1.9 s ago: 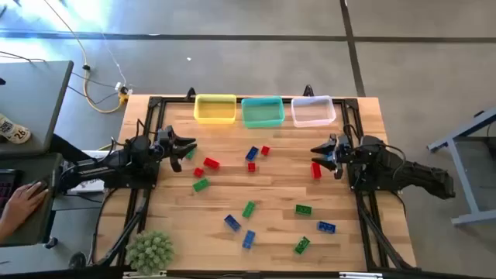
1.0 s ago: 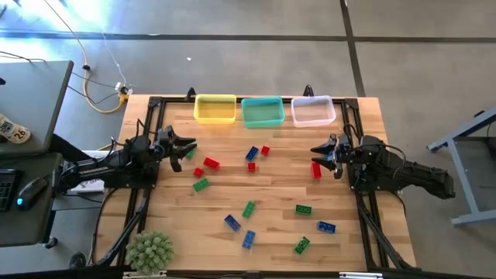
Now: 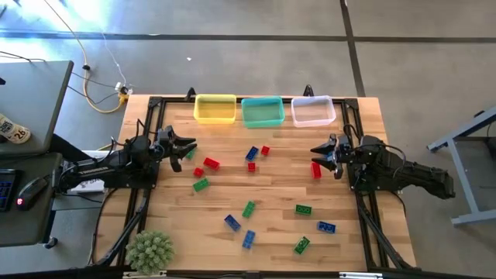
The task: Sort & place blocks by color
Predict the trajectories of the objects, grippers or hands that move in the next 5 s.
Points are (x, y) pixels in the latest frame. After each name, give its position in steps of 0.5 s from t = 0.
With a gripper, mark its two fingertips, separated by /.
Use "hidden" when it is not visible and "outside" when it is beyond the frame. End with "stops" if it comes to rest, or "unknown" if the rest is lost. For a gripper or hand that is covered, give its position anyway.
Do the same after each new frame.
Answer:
robot's left gripper: (196, 141)/(197, 145) (196, 141)/(197, 145) (196, 141)/(197, 145) (196, 141)/(197, 145) (196, 141)/(197, 145) (196, 141)/(197, 145) (196, 139)/(197, 143) (193, 133)/(194, 137) stops
robot's right gripper: (311, 159)/(311, 151) (311, 159)/(311, 151) (311, 159)/(311, 151) (311, 158)/(311, 150) (311, 156)/(311, 148) (311, 152)/(311, 146) (318, 140)/(316, 135) (324, 128)/(326, 125) (316, 147)/(323, 149) (313, 159)/(321, 161) (314, 167)/(324, 168)

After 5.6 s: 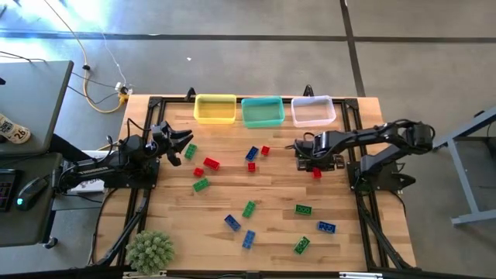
long red block: (316, 170) (310, 164) (304, 158) hidden hidden hidden (313, 113) stops
robot's left gripper: (193, 132)/(194, 136) (192, 131)/(194, 135) (191, 130)/(193, 133) (192, 127)/(194, 131) (193, 125)/(195, 129) (189, 133)/(193, 136) (186, 142)/(190, 144) (183, 148)/(188, 152) (180, 150)/(190, 155) (182, 151)/(192, 156) (184, 153)/(193, 157)
robot's right gripper: (312, 171)/(321, 171) (312, 173)/(318, 172) (300, 164)/(305, 162) (292, 128)/(297, 125) (307, 107)/(312, 105) (311, 111)/(315, 109) (310, 115)/(317, 112) (309, 113)/(317, 108) (306, 95)/(314, 91) (300, 84)/(309, 79) (297, 91)/(305, 86)

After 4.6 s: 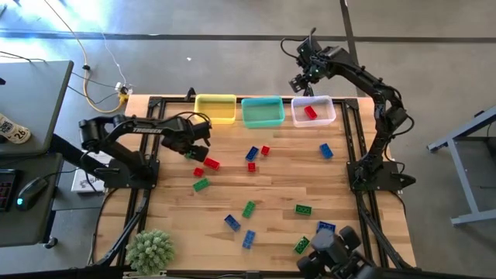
green block: (191, 151) (191, 151) hidden hidden hidden hidden hidden hidden (215, 113) stops
robot's left gripper: (182, 152)/(192, 156) (185, 153)/(192, 157) (187, 151)/(191, 154) (196, 138)/(200, 142) (208, 109)/(212, 112) (210, 109)/(214, 112) (211, 110)/(216, 116) (209, 106)/(216, 114) (200, 113)/(208, 120) (195, 119)/(203, 125) (196, 122)/(204, 128)
robot's right gripper: (300, 84)/(308, 79) (296, 93)/(304, 88) (280, 111)/(287, 105) (271, 121)/(277, 115) (261, 126)/(267, 118) (259, 128)/(265, 121) (259, 129)/(264, 121) (259, 137)/(260, 127) (258, 143)/(254, 133) (255, 152)/(248, 144) (254, 158)/(247, 150)

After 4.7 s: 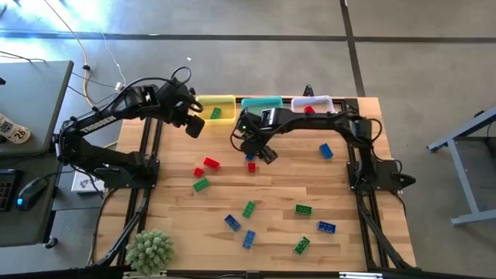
blue block: (252, 153) hidden hidden hidden hidden hidden hidden hidden hidden (270, 117) (270, 117)
robot's left gripper: (195, 121)/(203, 126) (195, 121)/(203, 127) (195, 121)/(203, 127) (195, 117)/(202, 125) (195, 115)/(200, 125) (196, 115)/(200, 126) (200, 119)/(204, 129) (209, 129)/(212, 140) (215, 138)/(213, 149) (214, 151)/(211, 160) (208, 157)/(205, 167)
robot's right gripper: (253, 156)/(247, 148) (254, 158)/(248, 151) (255, 157)/(250, 151) (253, 155)/(252, 151) (244, 134)/(245, 129) (251, 103)/(255, 99) (259, 102)/(262, 99) (264, 111)/(267, 108) (269, 114)/(271, 109) (272, 117)/(275, 110) (269, 112)/(273, 105)

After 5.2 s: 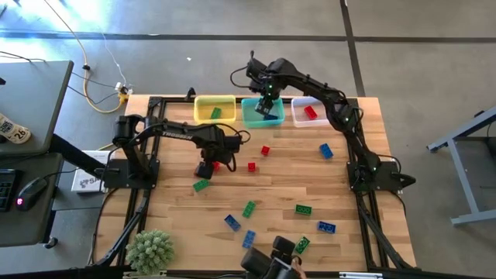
long red block: (212, 164) (212, 166) (215, 159) (218, 153) (221, 146) (223, 136) (226, 128) (227, 125) (227, 124) hidden hidden
robot's left gripper: (211, 157)/(208, 167) (211, 159)/(207, 168) (210, 159)/(207, 166) (212, 158)/(211, 163) (219, 144)/(218, 149) (220, 130)/(219, 135) (227, 123)/(226, 128) (230, 118)/(230, 124) (229, 116)/(230, 124) (227, 112)/(230, 124) (221, 116)/(226, 127)
robot's right gripper: (266, 106)/(270, 99) (267, 103)/(271, 96) (264, 106)/(269, 99) (259, 118)/(264, 113) (249, 121)/(255, 116) (230, 126)/(236, 123) (227, 127)/(234, 124) (228, 125)/(235, 123) (230, 125)/(233, 124) (241, 122)/(244, 121) (273, 107)/(275, 105)

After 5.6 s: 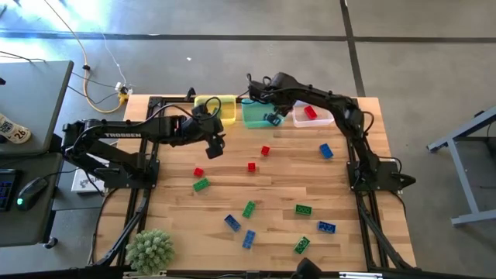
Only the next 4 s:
robot's right gripper: (288, 109)/(290, 106) (302, 107)/(305, 104) (303, 109)/(306, 106) (303, 112)/(309, 106) (300, 108)/(308, 103) (318, 127)/(326, 123) (320, 139)/(329, 135) (318, 144)/(329, 140) (321, 147)/(331, 143)

